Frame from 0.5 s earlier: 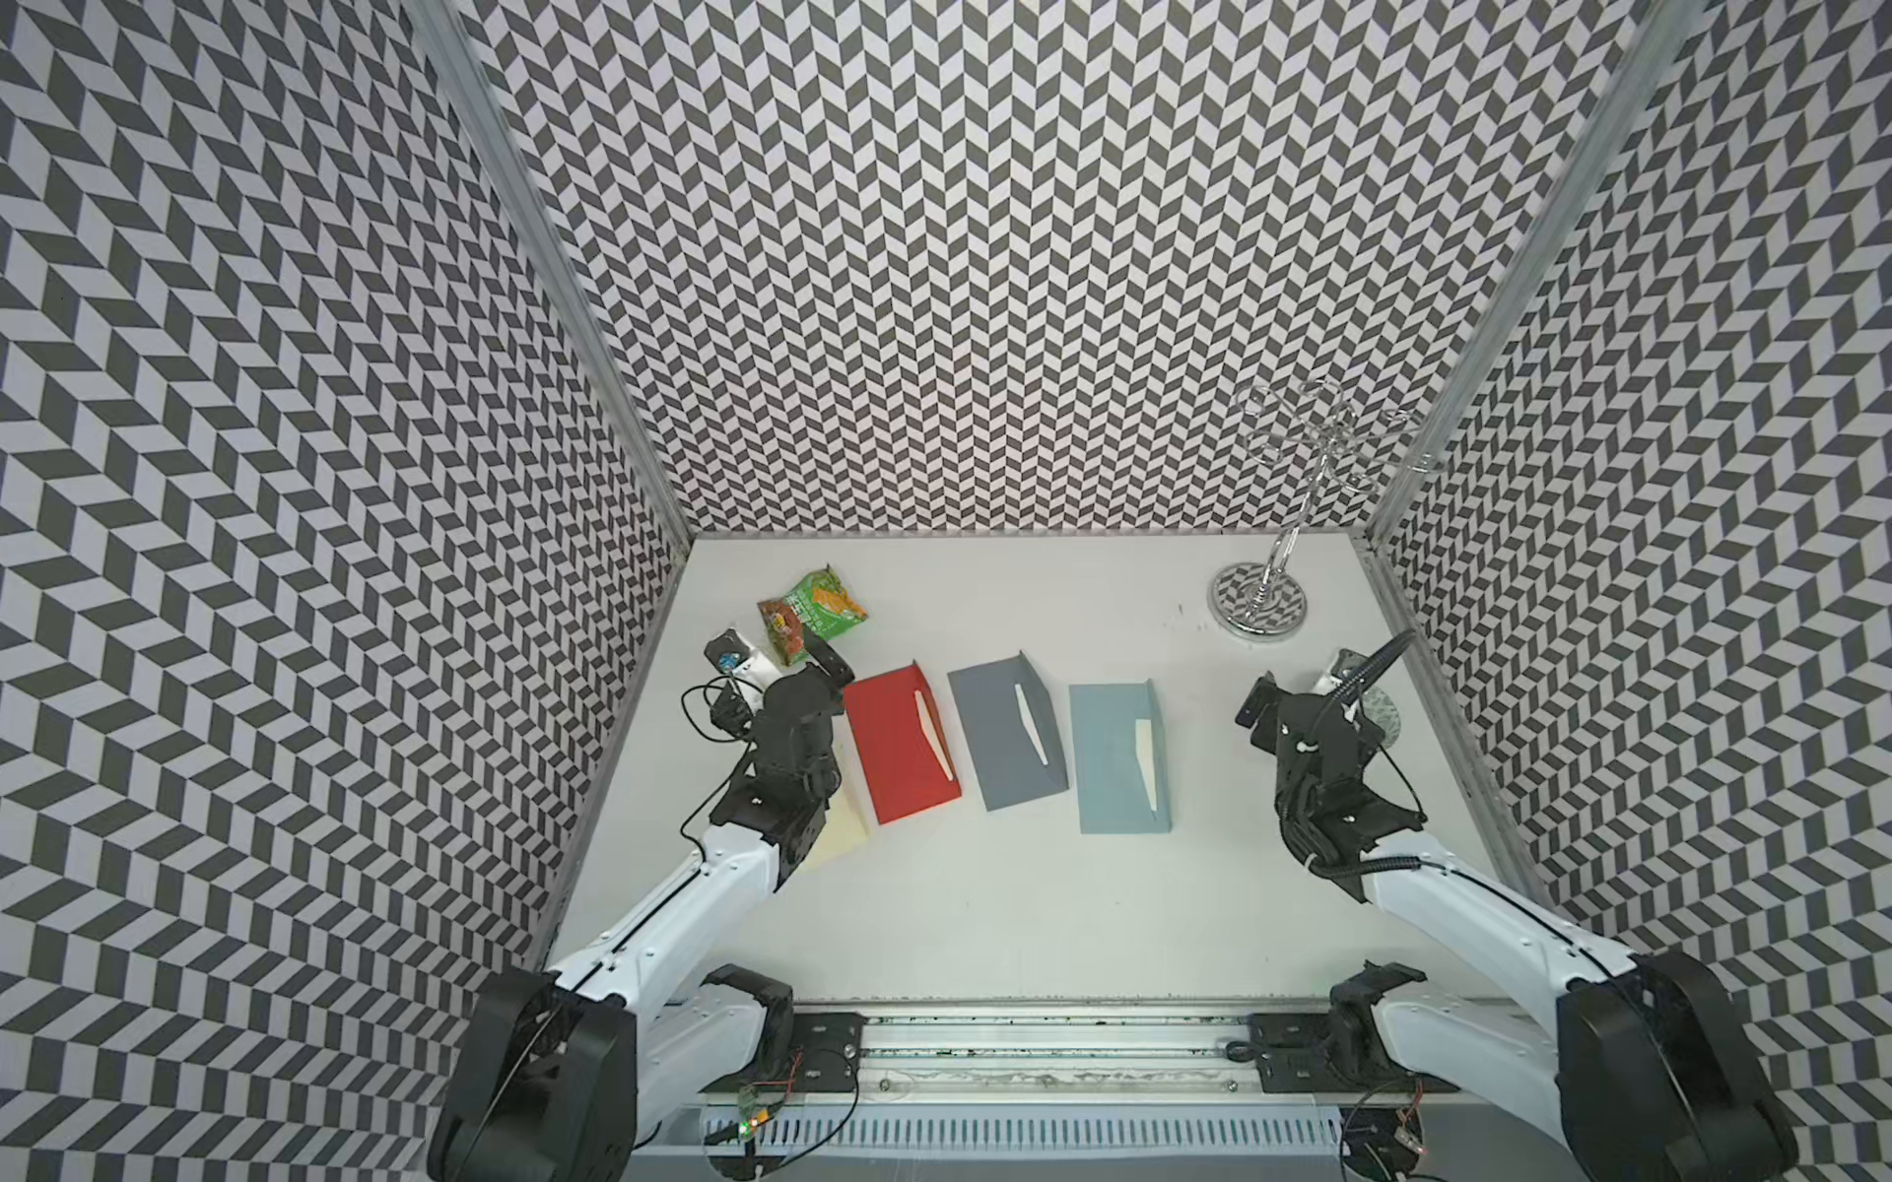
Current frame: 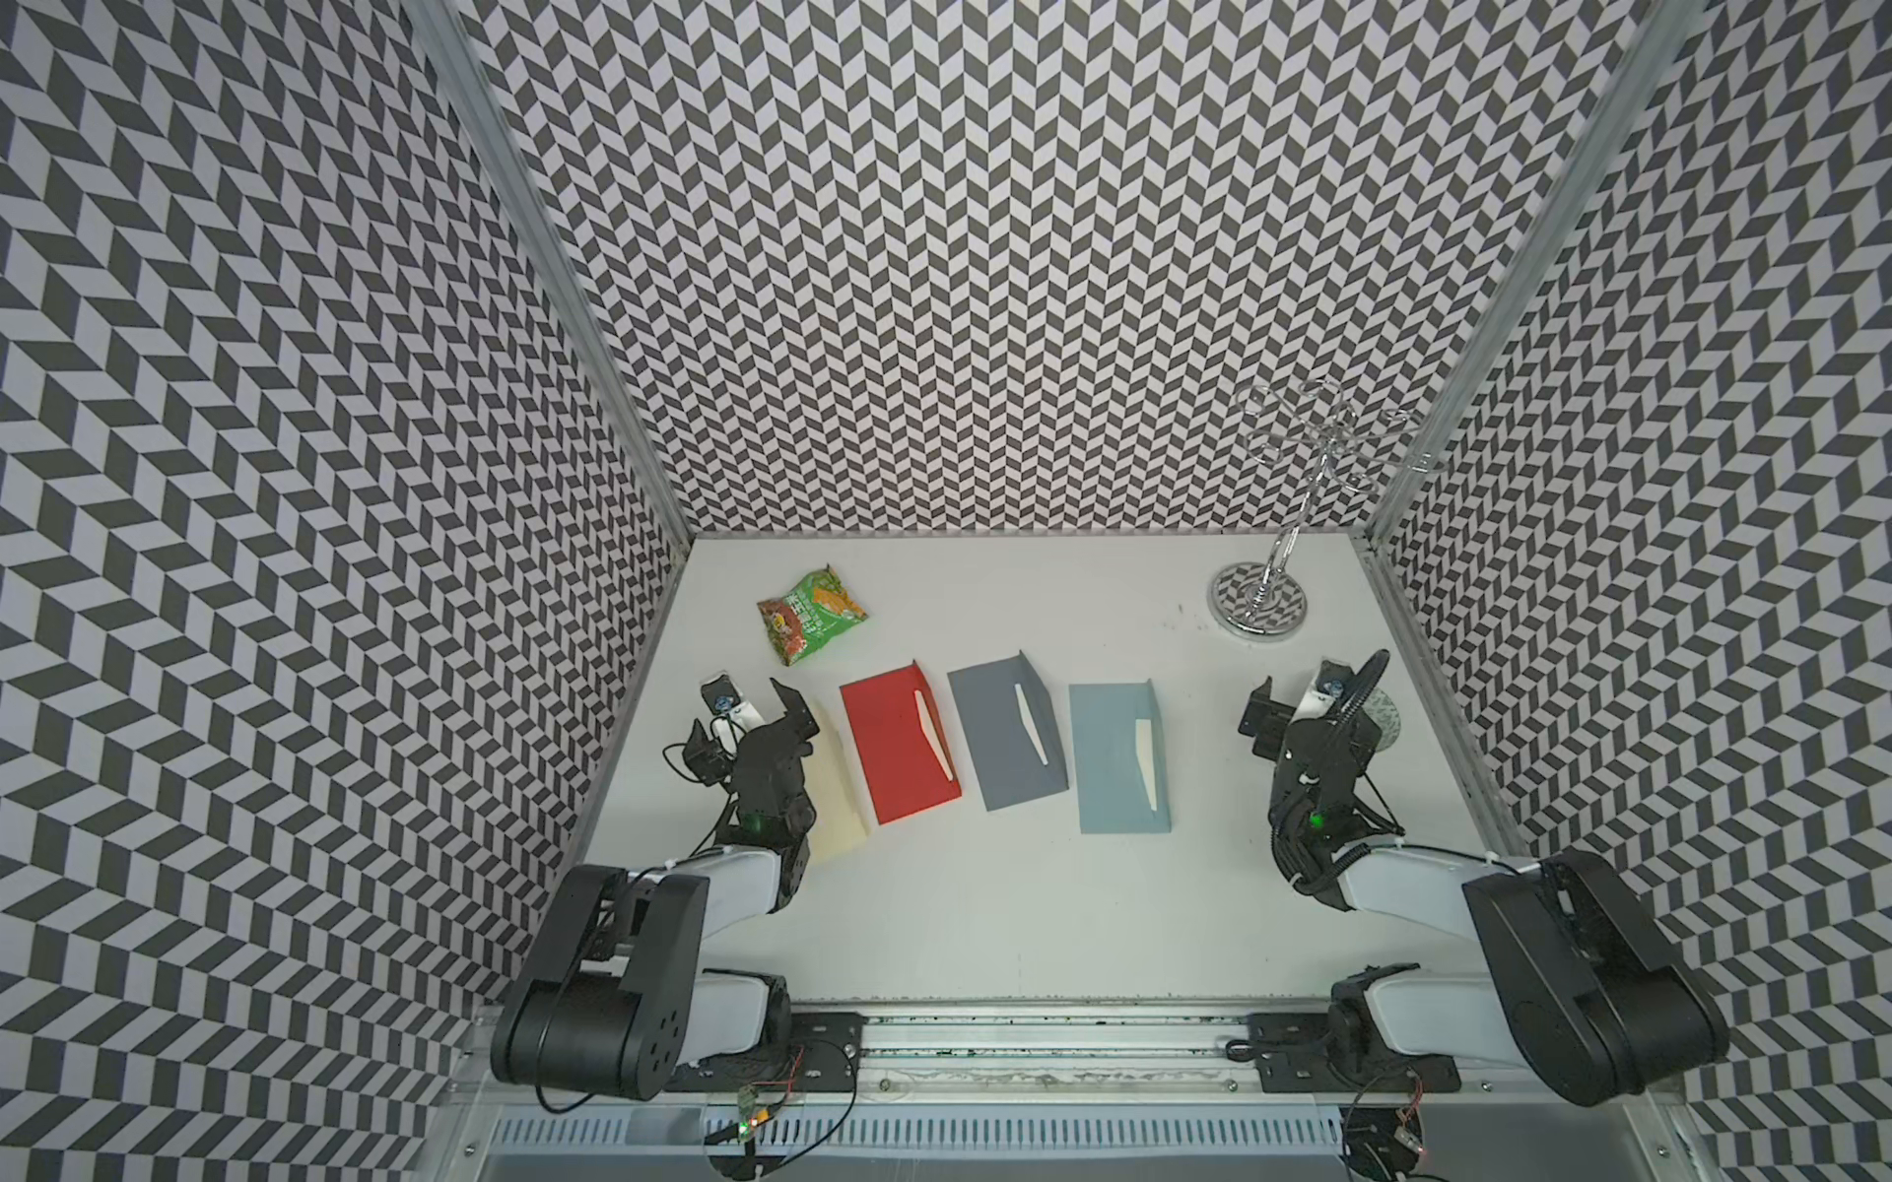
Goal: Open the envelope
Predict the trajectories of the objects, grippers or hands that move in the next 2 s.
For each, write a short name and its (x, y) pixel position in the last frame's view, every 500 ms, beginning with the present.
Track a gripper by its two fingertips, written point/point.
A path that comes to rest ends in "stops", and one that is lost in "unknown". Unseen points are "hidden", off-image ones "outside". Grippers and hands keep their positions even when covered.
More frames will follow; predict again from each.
robot's left gripper: (700, 721)/(771, 684) (724, 690)/(798, 667) stops
robot's right gripper: (1271, 681)/(1352, 704) (1262, 686)/(1343, 700) (1265, 678)/(1346, 691) (1253, 665)/(1329, 670) (1250, 665)/(1326, 669)

